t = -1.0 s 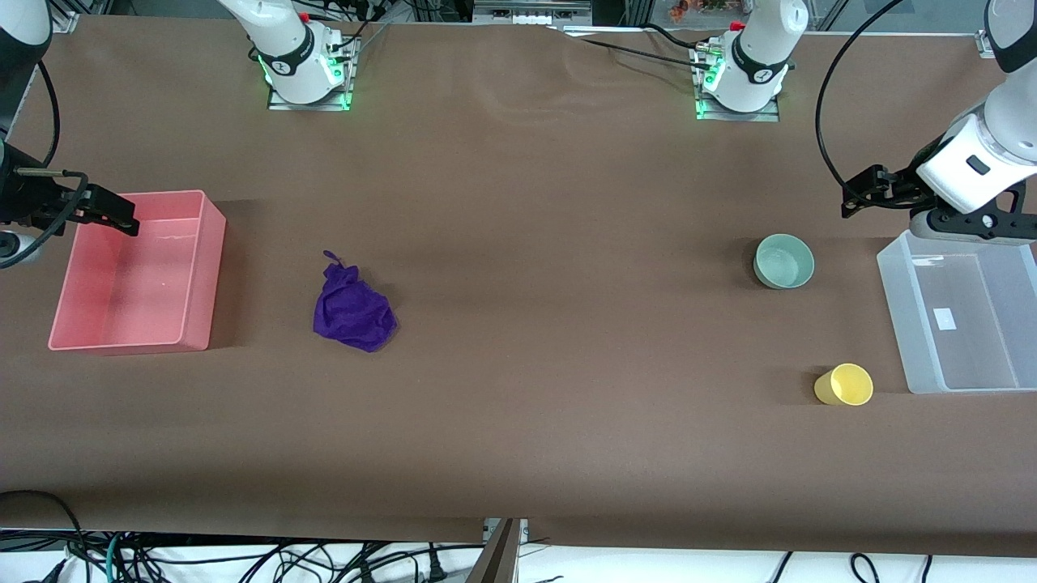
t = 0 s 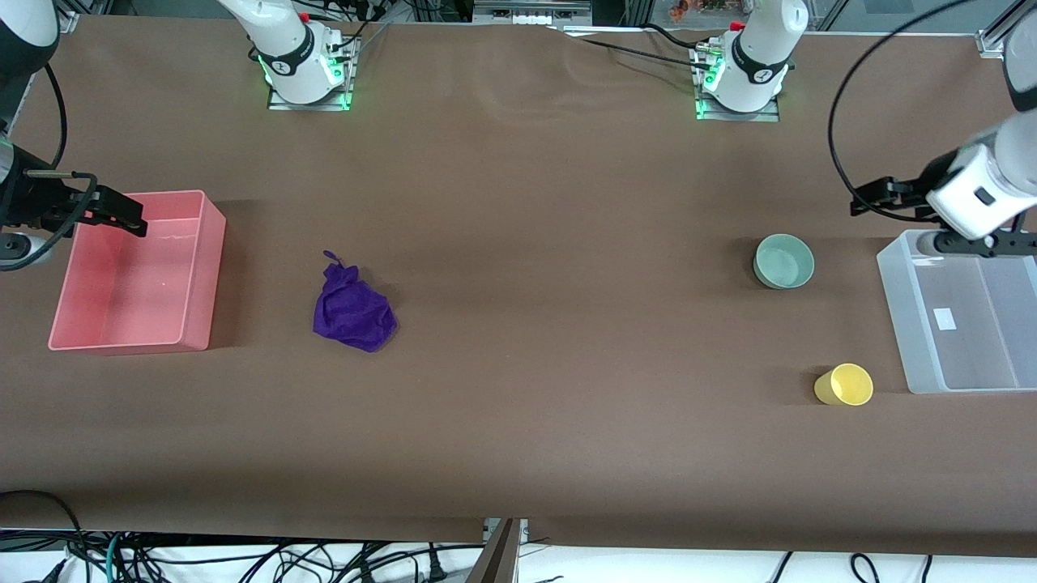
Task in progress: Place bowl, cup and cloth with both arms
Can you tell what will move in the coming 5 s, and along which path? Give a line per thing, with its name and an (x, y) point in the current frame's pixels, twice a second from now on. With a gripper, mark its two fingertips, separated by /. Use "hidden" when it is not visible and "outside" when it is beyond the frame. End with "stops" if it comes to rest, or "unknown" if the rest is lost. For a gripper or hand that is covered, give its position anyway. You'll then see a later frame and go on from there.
green bowl: (784, 261) (784, 261) (784, 261) (810, 258) (870, 251) (909, 260) (931, 280) (949, 298) (949, 298) (949, 298) hidden
purple cloth: (353, 308) (353, 308) (353, 308) (354, 308) (354, 310) (295, 294) (190, 265) (106, 241) (144, 252) (165, 258) (165, 258)
robot's left gripper: (854, 209)/(913, 211) (849, 252)/(898, 253) (798, 263)/(830, 265) (805, 269)/(807, 269) (867, 260)/(869, 260) (986, 264)/(988, 265) (976, 300)/(978, 301) (990, 303)/(1021, 316) (907, 324)/(955, 341) (854, 375)/(896, 383) (848, 382)/(858, 383)
robot's right gripper: (74, 231)/(141, 230) (141, 265)/(201, 261) (248, 316)/(295, 308) (308, 318)/(351, 310) (322, 307)/(356, 300) (325, 311)/(329, 310) (197, 274)/(202, 272) (86, 234)/(90, 233) (130, 238)/(139, 235) (91, 255)/(133, 240) (126, 231)/(183, 224)

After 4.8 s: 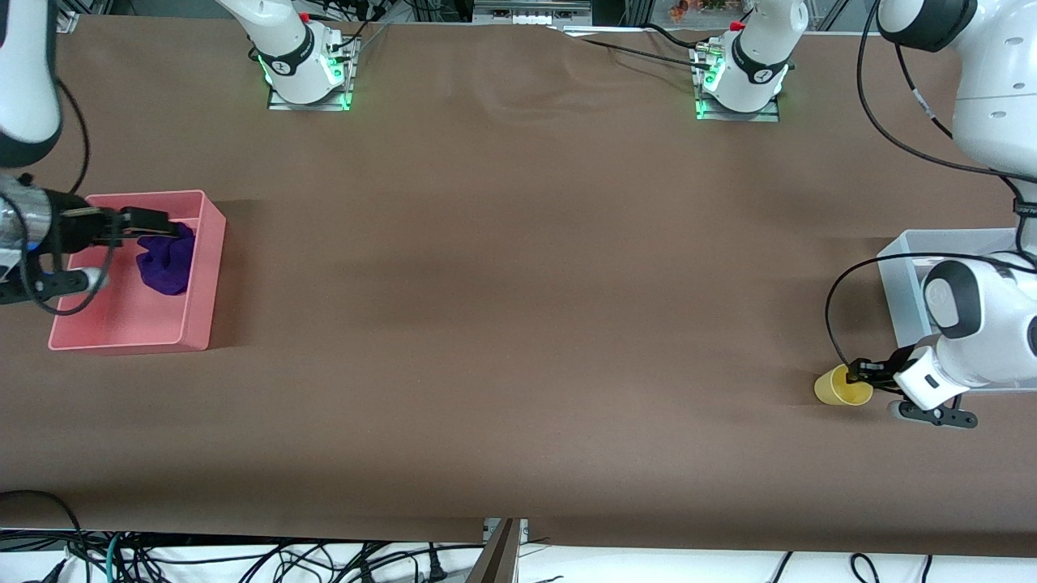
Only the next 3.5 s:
yellow cup: (844, 385) (846, 377) (930, 315) (963, 289) (957, 291) stops
robot's left gripper: (848, 378)/(873, 382) (855, 381)/(857, 382) (929, 317)/(931, 317) (989, 294)/(991, 295) (969, 295)/(980, 299) (965, 275)/(1012, 291) (902, 240)/(963, 255) (872, 226)/(934, 234)
robot's right gripper: (123, 240)/(175, 230) (60, 220)/(128, 215) stops

